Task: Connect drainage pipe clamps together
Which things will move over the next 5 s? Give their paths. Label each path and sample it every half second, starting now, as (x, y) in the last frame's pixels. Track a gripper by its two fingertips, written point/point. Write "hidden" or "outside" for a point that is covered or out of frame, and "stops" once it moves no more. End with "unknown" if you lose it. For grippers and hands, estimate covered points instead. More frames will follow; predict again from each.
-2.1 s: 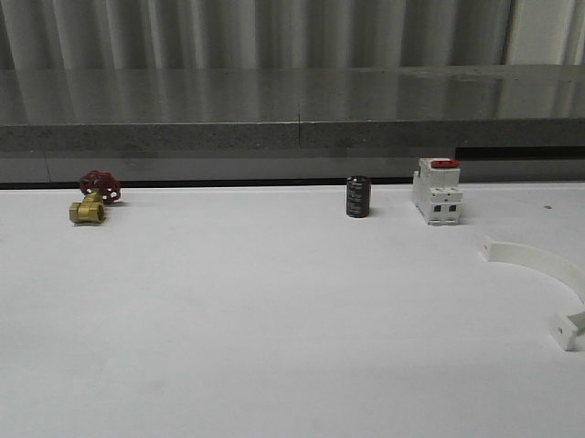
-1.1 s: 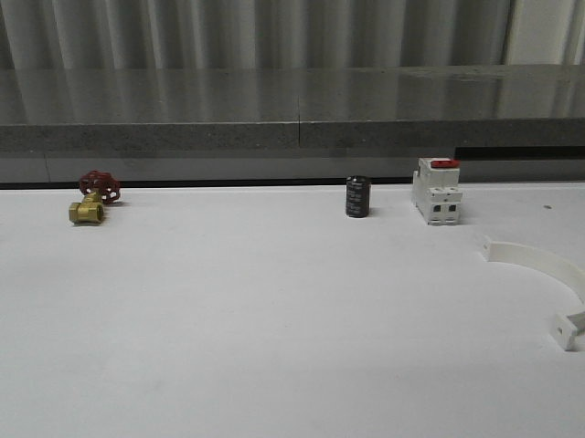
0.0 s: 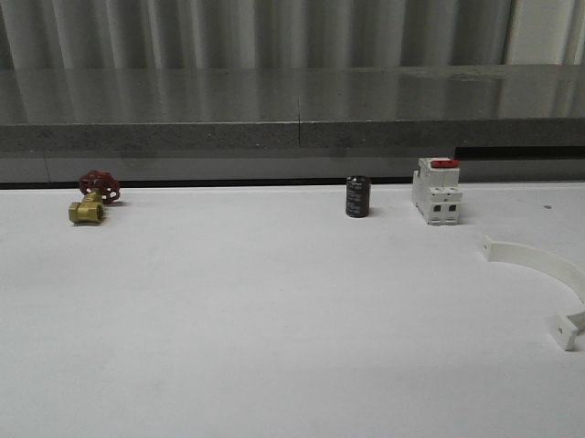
white half-ring pipe clamp: hidden hidden hidden hidden hidden hidden hidden (92, 206) (201, 261) (210, 273) (210, 279)
robot's left gripper: outside outside outside outside outside outside outside (61, 210)/(77, 208) (164, 267)/(179, 266) (166, 283)/(182, 282) (161, 288)/(186, 287)

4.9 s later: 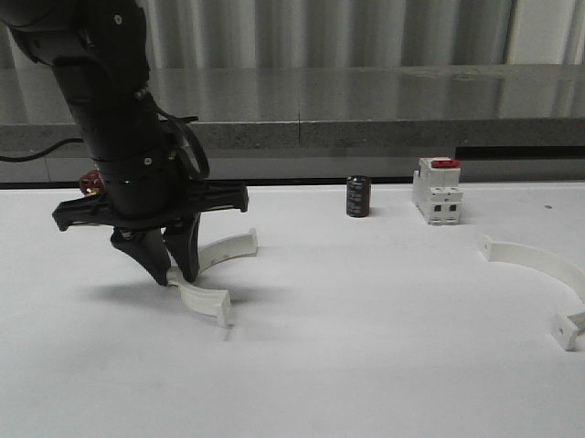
robot's left gripper: (167, 284)/(184, 283) (129, 266)/(199, 267) (69, 82)/(137, 84) outside outside stops
robot's right gripper: outside outside outside outside outside outside outside outside outside outside (566, 276)/outside

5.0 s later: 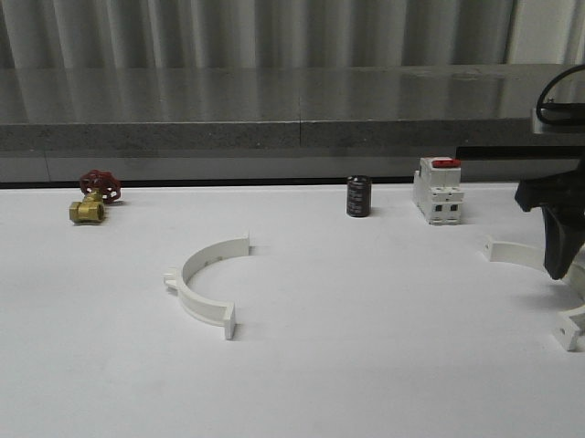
white half-ring pipe clamp: (548, 290) (548, 290) (542, 284) (500, 259) (388, 226) (319, 257) (291, 277) (280, 281) (277, 283) stops
robot's right gripper: (566, 276)/outside (562, 295)/outside (577, 294)/outside (526, 258)/(548, 259) (409, 224)/(431, 226) (335, 256)/(356, 257) (312, 279)/(332, 279) (302, 281)/(323, 282) (301, 282)/(322, 283) (282, 275)/(323, 279) (283, 225)/(324, 227)

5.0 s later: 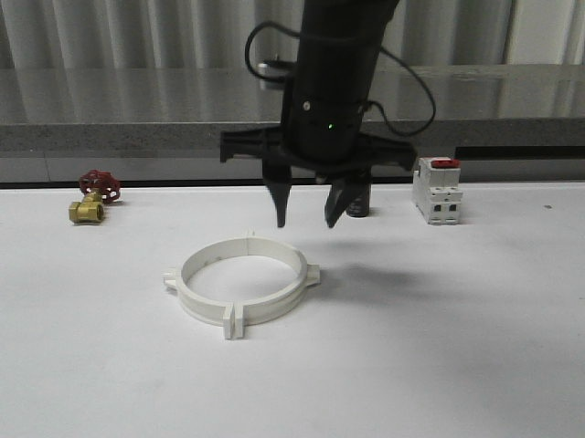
robot's right gripper: (283, 225)/(324, 227) (432, 108)/(477, 110) outside outside stops

